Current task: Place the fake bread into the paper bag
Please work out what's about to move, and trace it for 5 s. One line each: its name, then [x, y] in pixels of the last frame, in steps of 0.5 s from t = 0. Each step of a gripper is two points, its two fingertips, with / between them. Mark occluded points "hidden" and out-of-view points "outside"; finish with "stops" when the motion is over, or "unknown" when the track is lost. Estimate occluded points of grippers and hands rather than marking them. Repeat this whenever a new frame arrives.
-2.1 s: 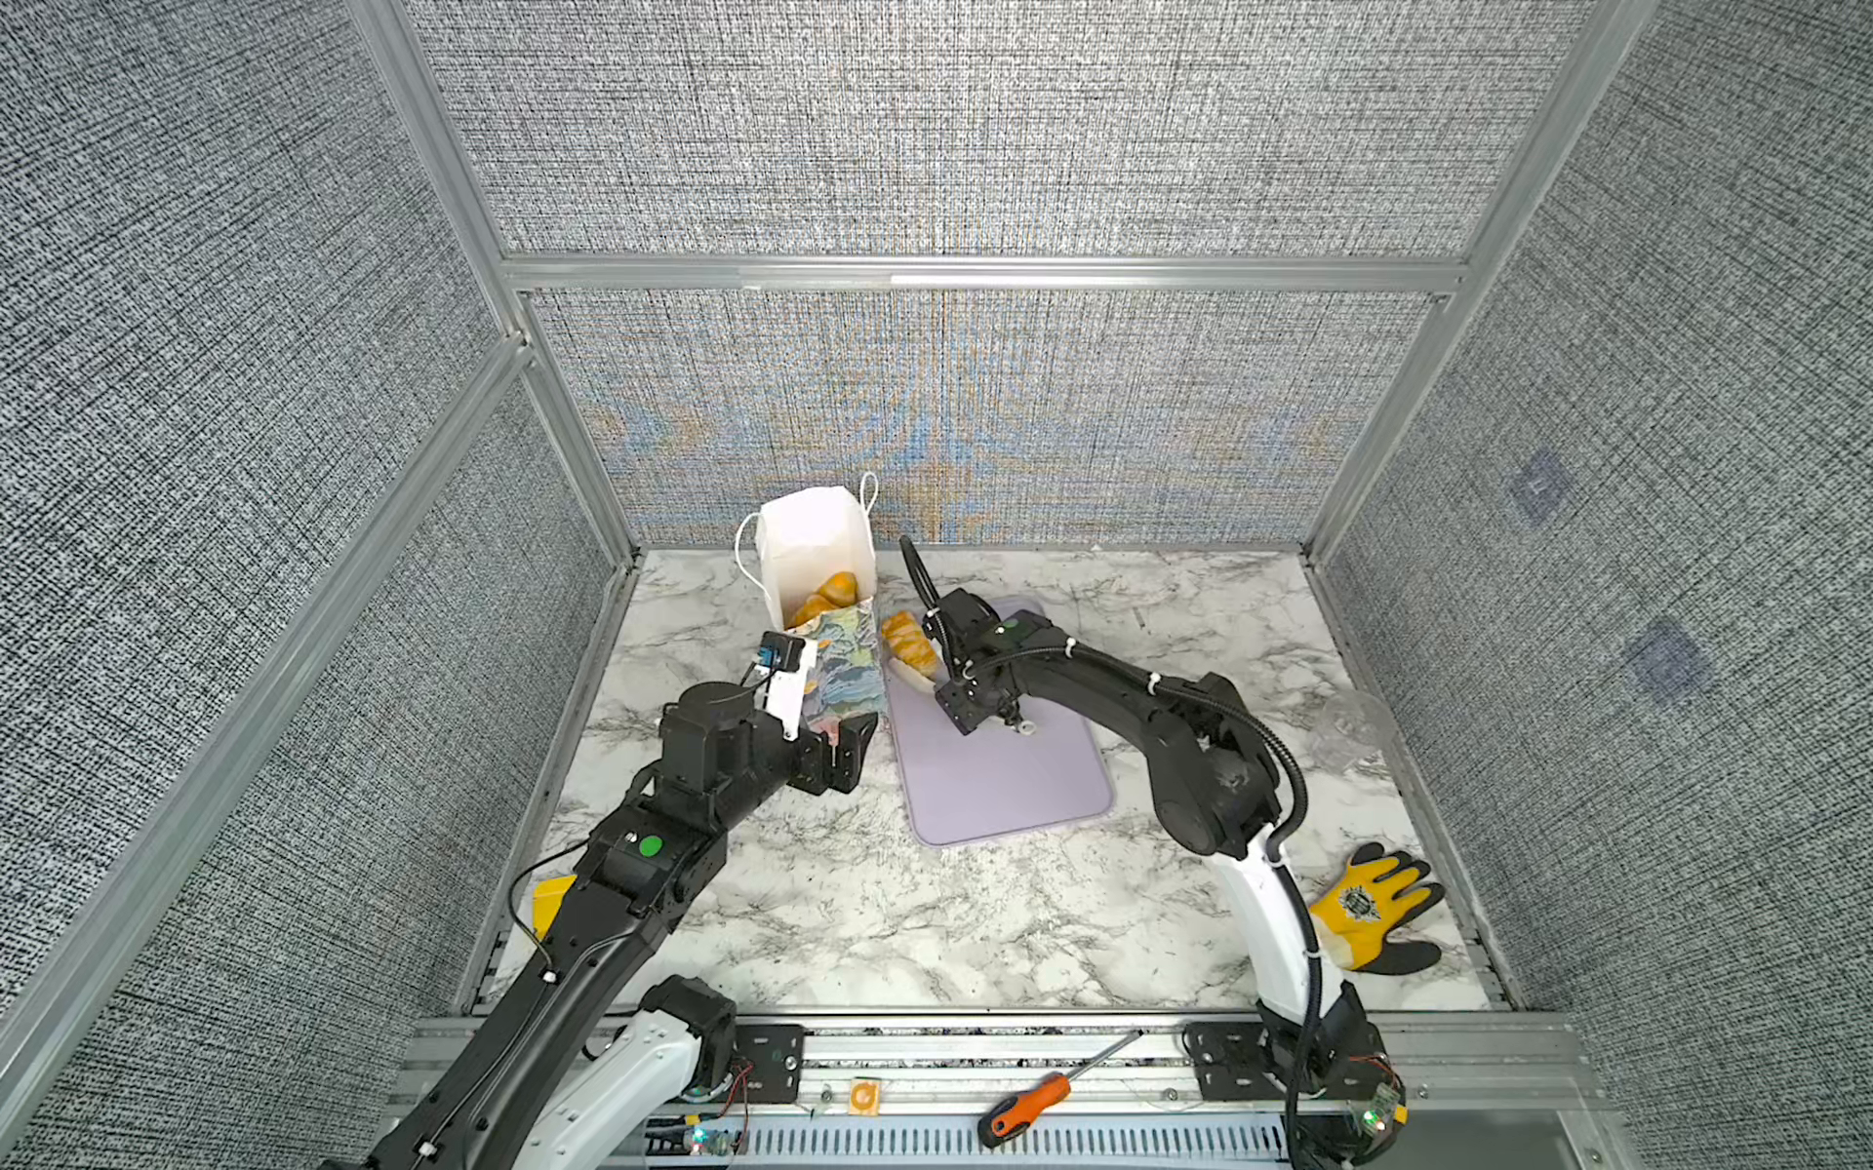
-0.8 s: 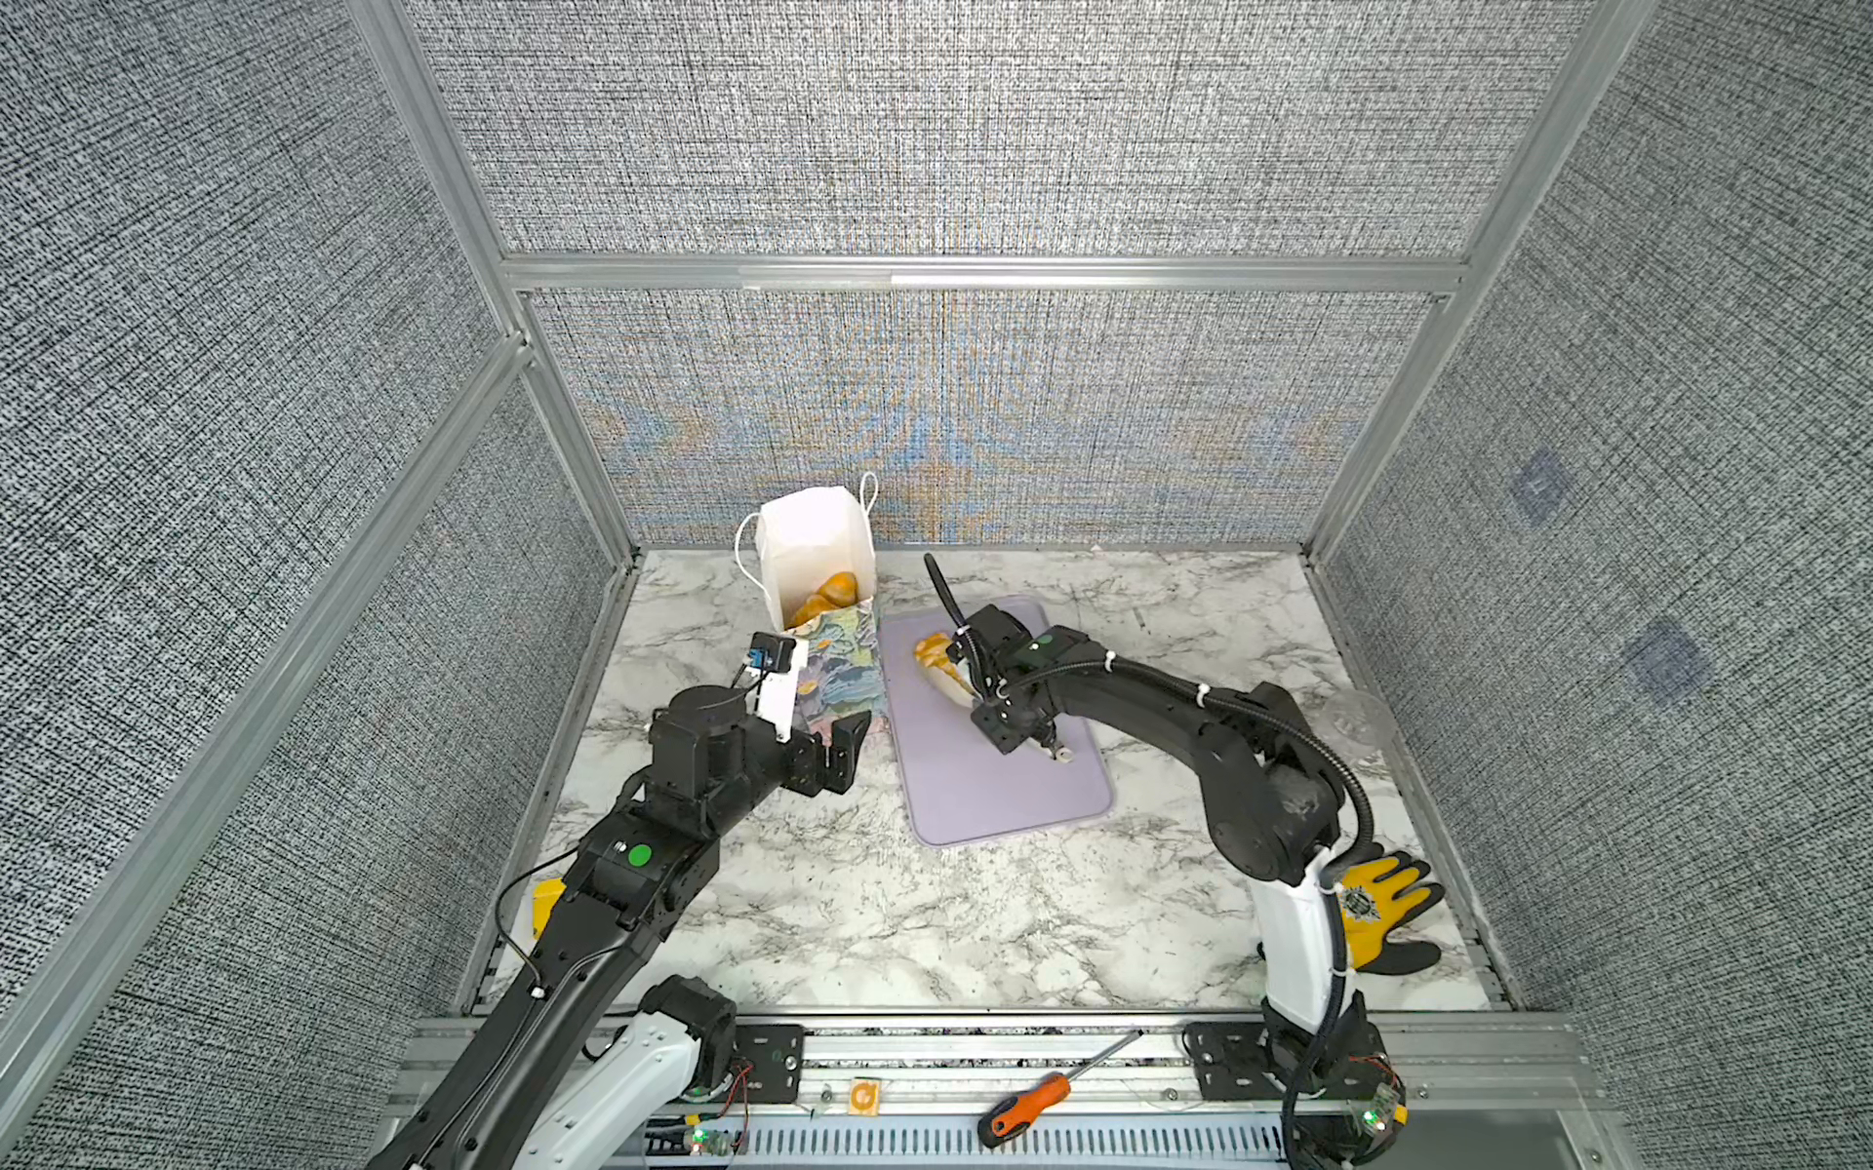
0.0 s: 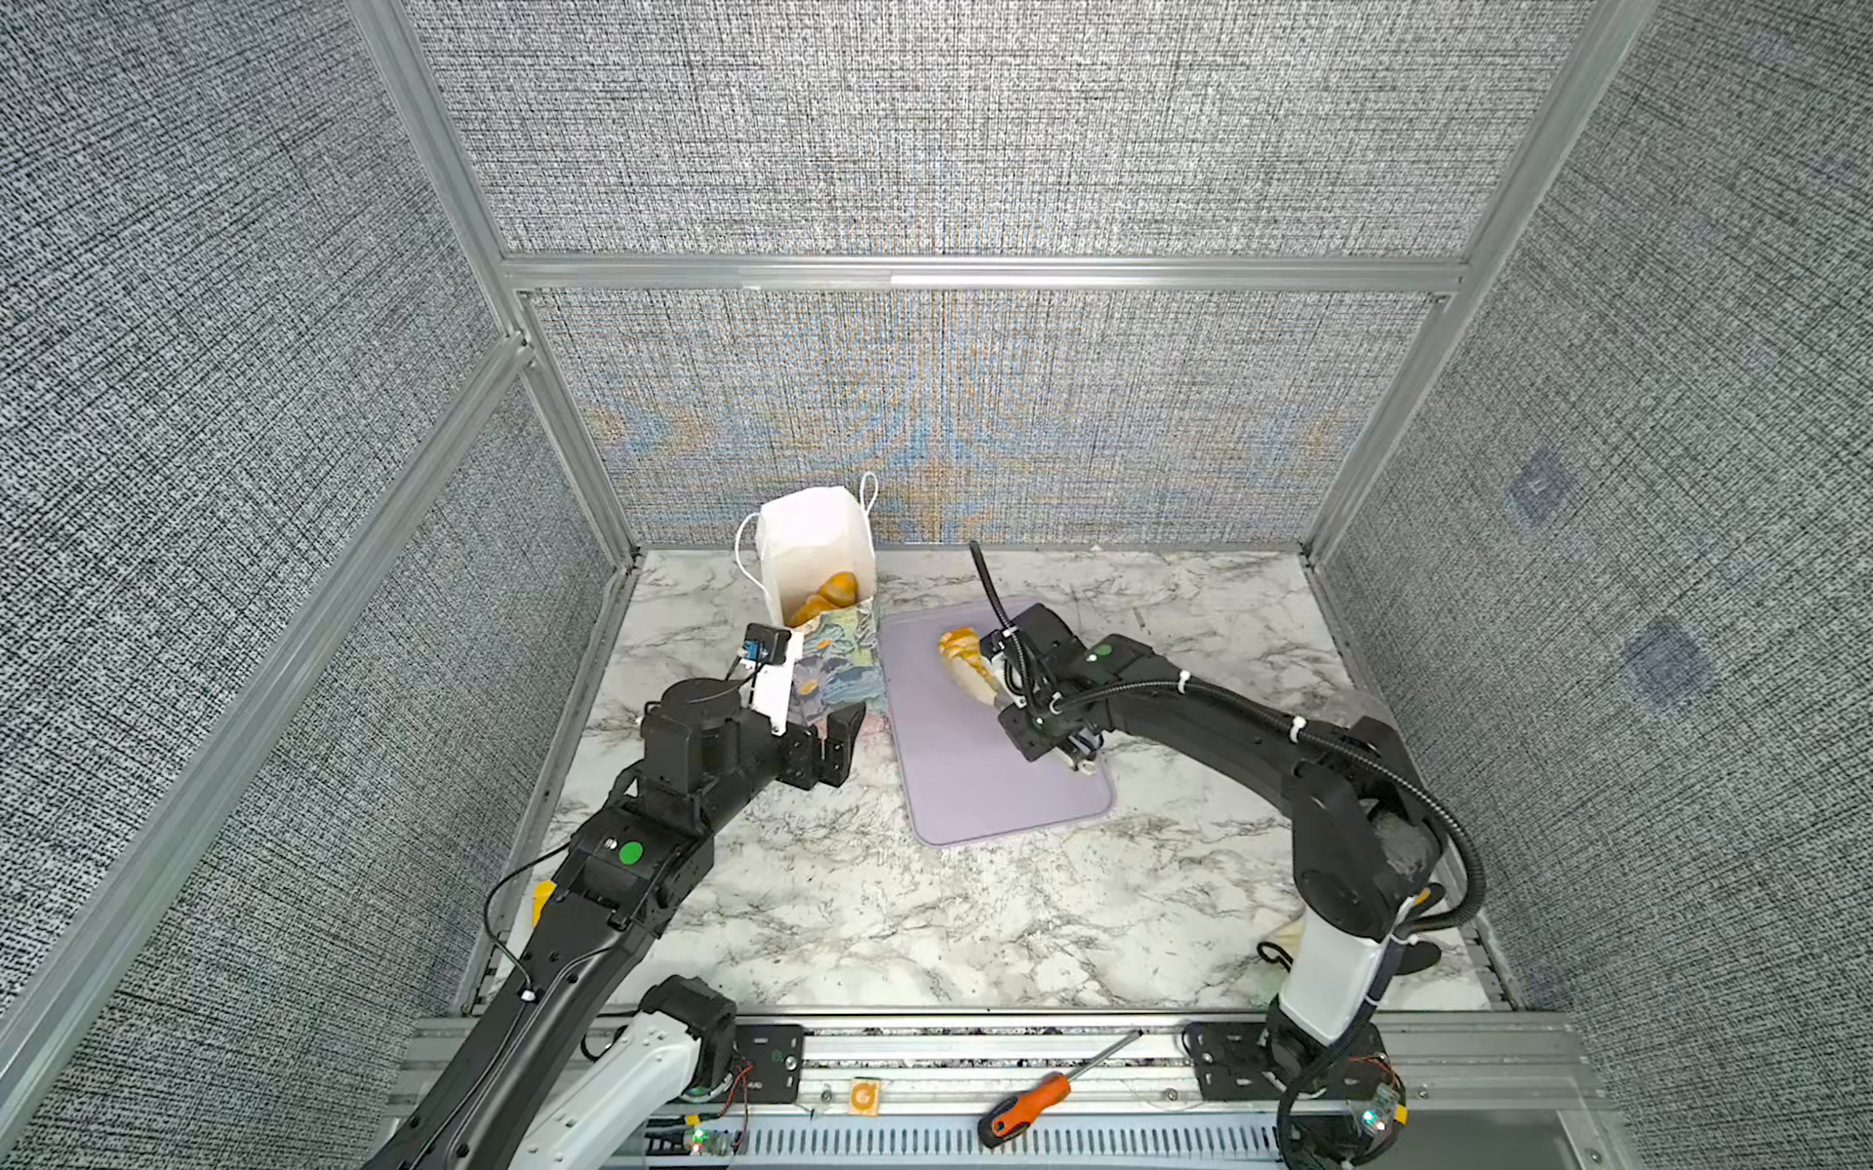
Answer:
golden fake croissant: [960, 646] [957, 638] [958, 605] [926, 569] [874, 534] [848, 550] [826, 583] [819, 599] [835, 596] stops
white-tipped metal tongs: [1018, 705] [1018, 702] [1021, 676] [993, 645] [946, 615] [921, 609] [899, 611] [895, 611] [914, 605] [948, 604] [1010, 614]
left gripper: [811, 693]/[866, 702] [802, 684]/[860, 693] [794, 669]/[854, 676] [775, 661]/[836, 665] [749, 656]/[810, 657] [735, 658]/[797, 657] [724, 662]/[787, 660] [717, 664]/[781, 661] [718, 667]/[780, 664] [724, 663]/[789, 663] [737, 657]/[801, 657]
right gripper: [1001, 717]/[1033, 696] [1001, 714]/[1033, 693] [1006, 691]/[1040, 669] [982, 668]/[1019, 643] [942, 645]/[980, 617] [916, 635]/[953, 608] [892, 628]/[928, 603] [885, 623]/[921, 599] [900, 621]/[942, 594] [935, 631]/[986, 599] [994, 643]/[1048, 616]

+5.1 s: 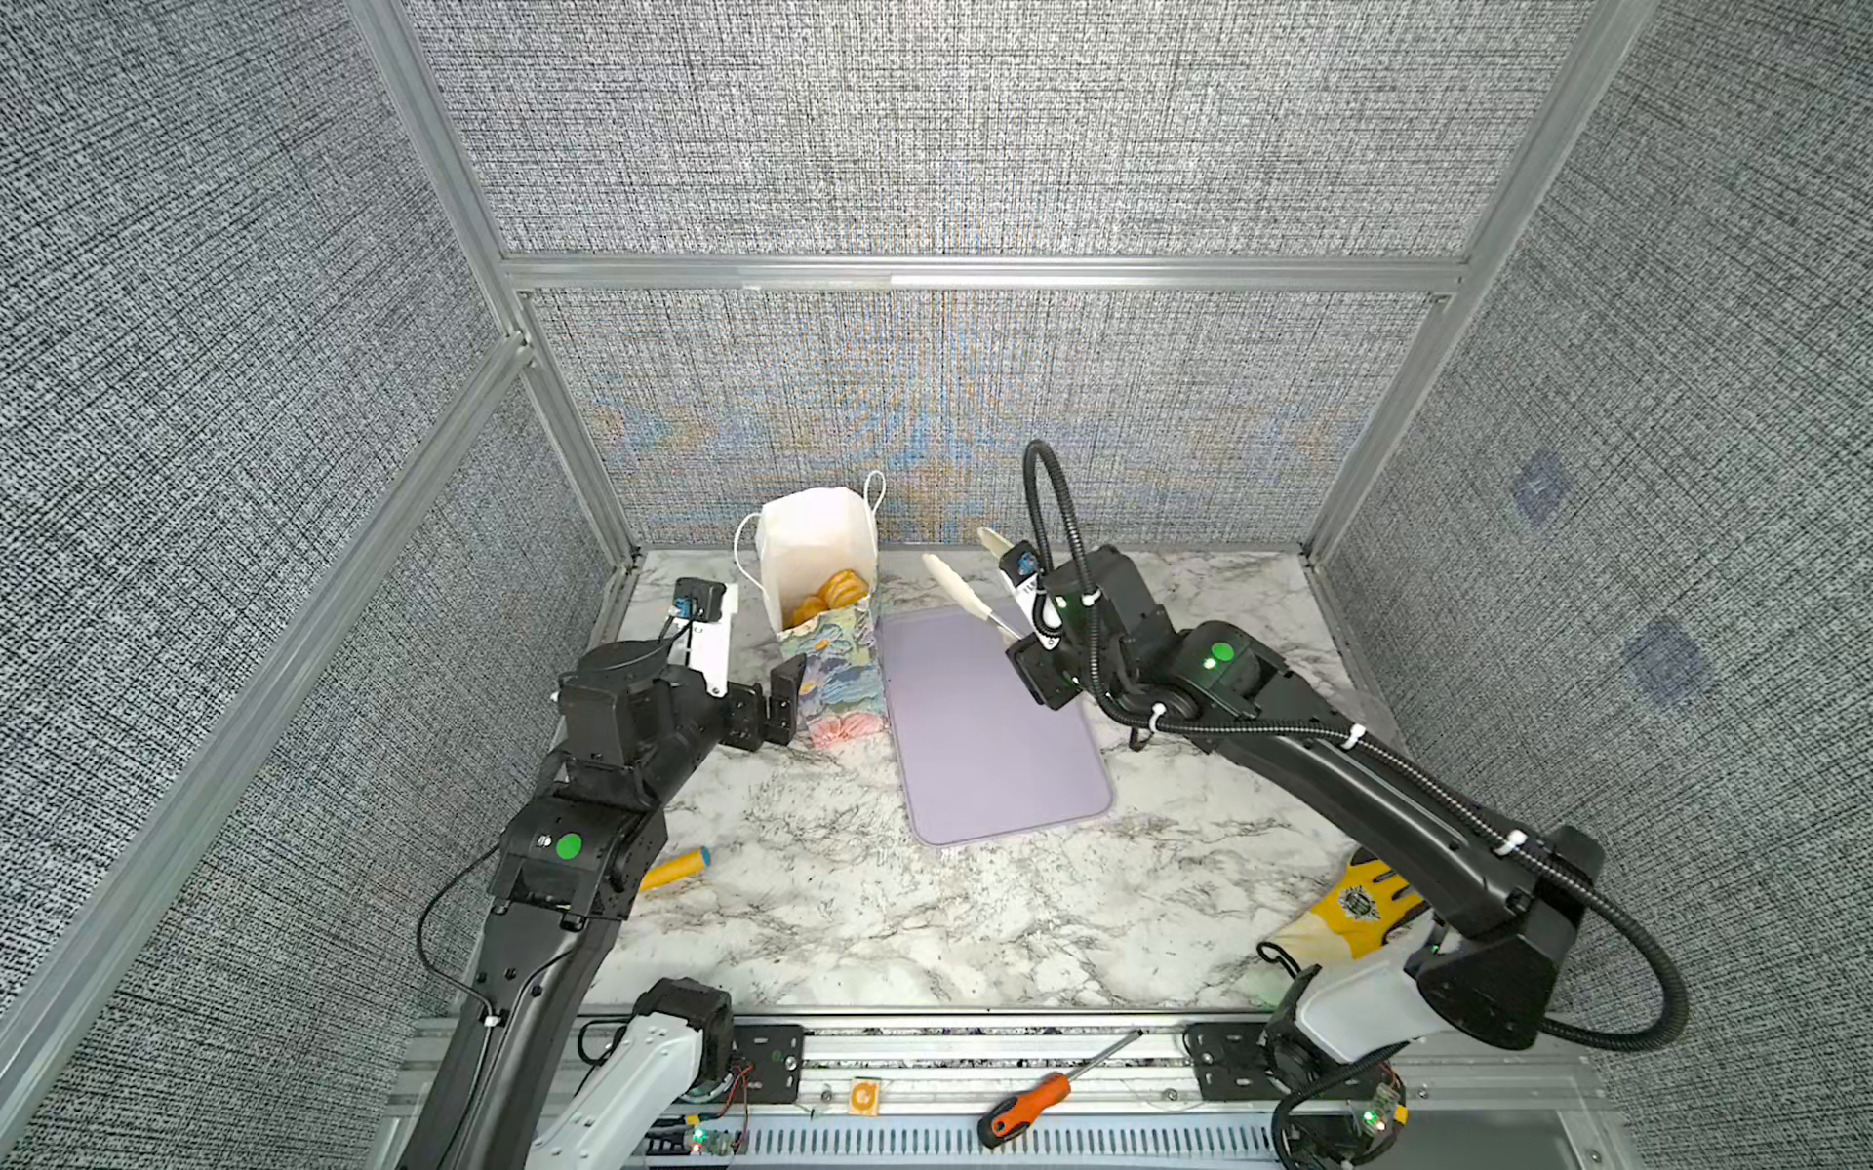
white-tipped metal tongs: [1027, 617] [1127, 655] [1156, 675] [1148, 677] [1136, 678] [1129, 682] stops
left gripper: [740, 655]/[805, 655] [743, 658]/[805, 661] [739, 660]/[803, 663] [736, 661]/[800, 664] [735, 662]/[798, 665] [735, 664]/[796, 667] [735, 665]/[796, 668] [719, 678]/[785, 678] [674, 711]/[756, 697] [631, 752]/[733, 721] [635, 748]/[733, 722]
right gripper: [1010, 646]/[1065, 620] [1103, 667]/[1159, 649] [1126, 683]/[1179, 671] [1118, 685]/[1171, 674] [1107, 686]/[1164, 675] [1100, 687]/[1162, 679] [1094, 688]/[1163, 679] [1109, 699]/[1182, 683] [1151, 712]/[1220, 696] [1194, 715]/[1272, 715] [1208, 705]/[1291, 717]

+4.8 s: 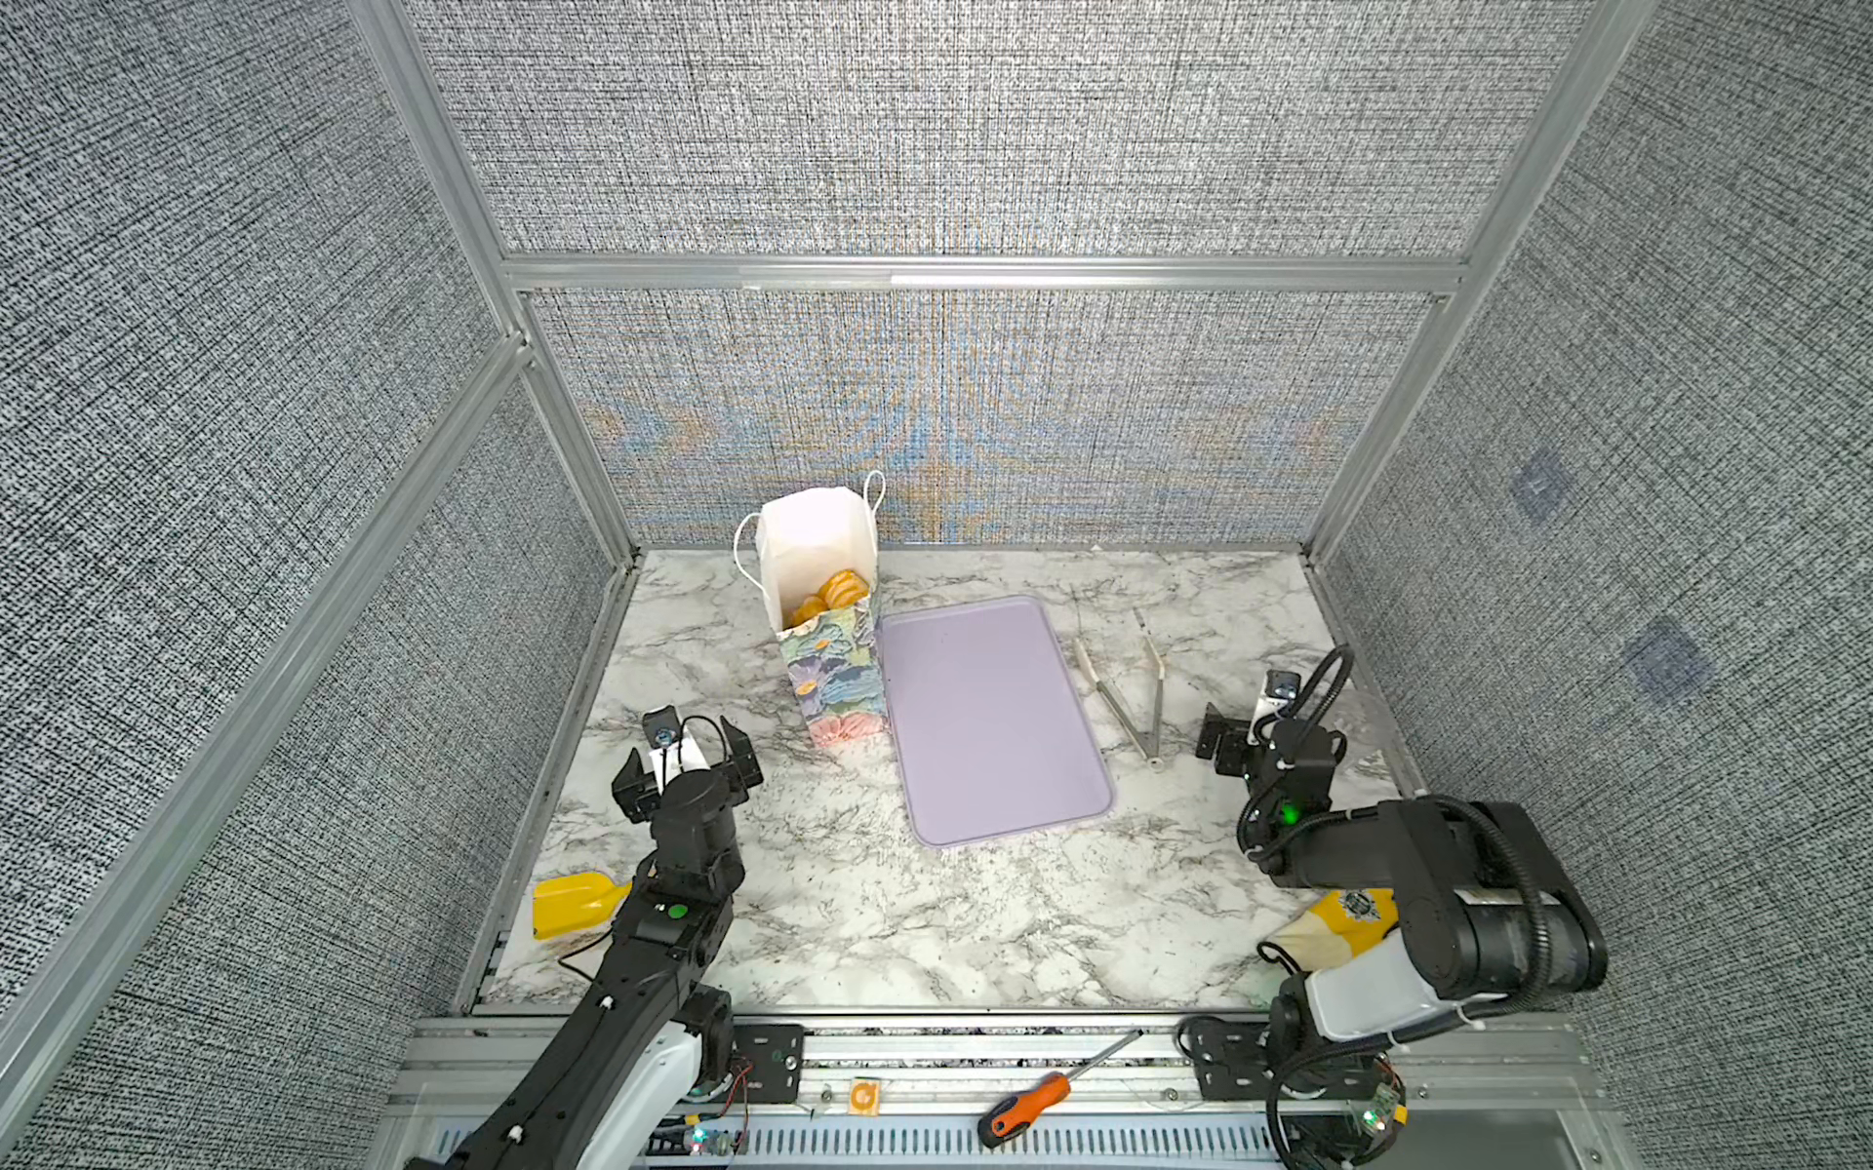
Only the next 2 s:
left gripper: [629, 752]/[732, 722] [641, 744]/[734, 722] [651, 730]/[741, 713] [660, 713]/[748, 701] [661, 711]/[749, 699]

